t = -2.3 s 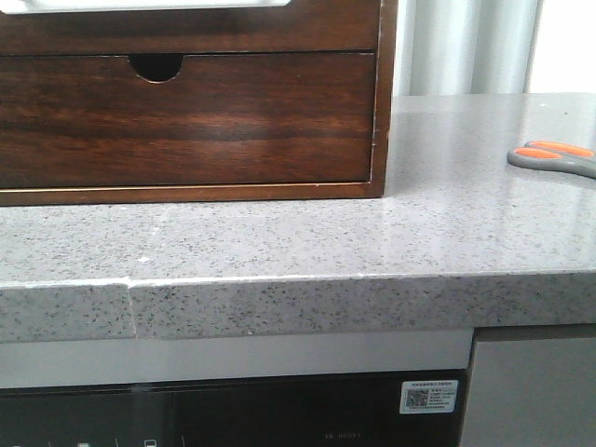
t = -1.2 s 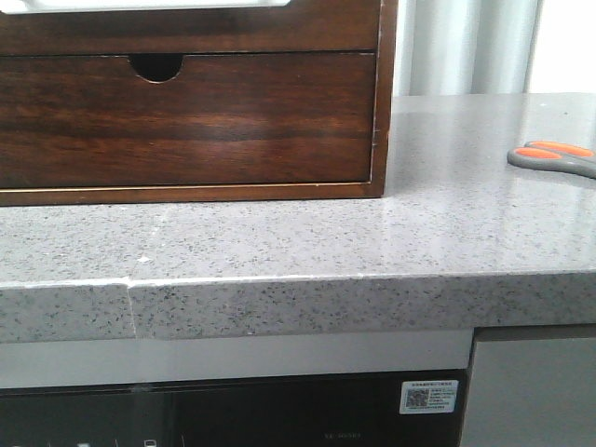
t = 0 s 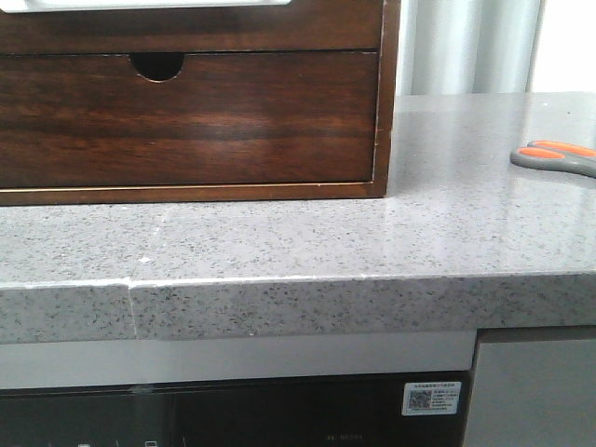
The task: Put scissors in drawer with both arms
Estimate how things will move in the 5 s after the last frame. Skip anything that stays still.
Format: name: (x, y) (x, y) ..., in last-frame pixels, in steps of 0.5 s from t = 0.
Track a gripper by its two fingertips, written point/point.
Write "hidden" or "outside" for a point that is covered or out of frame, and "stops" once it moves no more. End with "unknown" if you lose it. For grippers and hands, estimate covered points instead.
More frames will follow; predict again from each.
wooden drawer with white handle: (182, 22) (182, 22) (182, 22) (182, 22) (182, 22) (182, 22) (182, 22) (182, 21) (185, 20) (188, 25) (190, 32)
left gripper: outside outside outside outside outside (101, 3)/(87, 0) (110, 7)/(98, 0) (88, 3)/(78, 0) outside outside outside

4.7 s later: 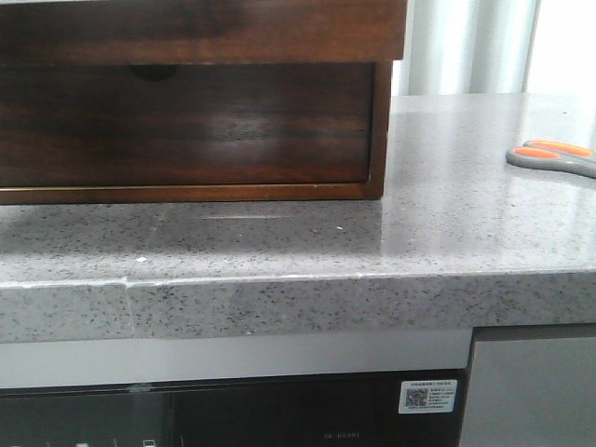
grey and orange scissors: (568, 160) (568, 160) (568, 160) (568, 160) (568, 160) (568, 160) (568, 160) (568, 160) (565, 160) (565, 146) (569, 110)
right gripper: outside outside outside outside outside outside (588, 151)/(594, 136) (588, 177)/(594, 160) (591, 180)/(594, 165) (592, 182)/(594, 169) outside

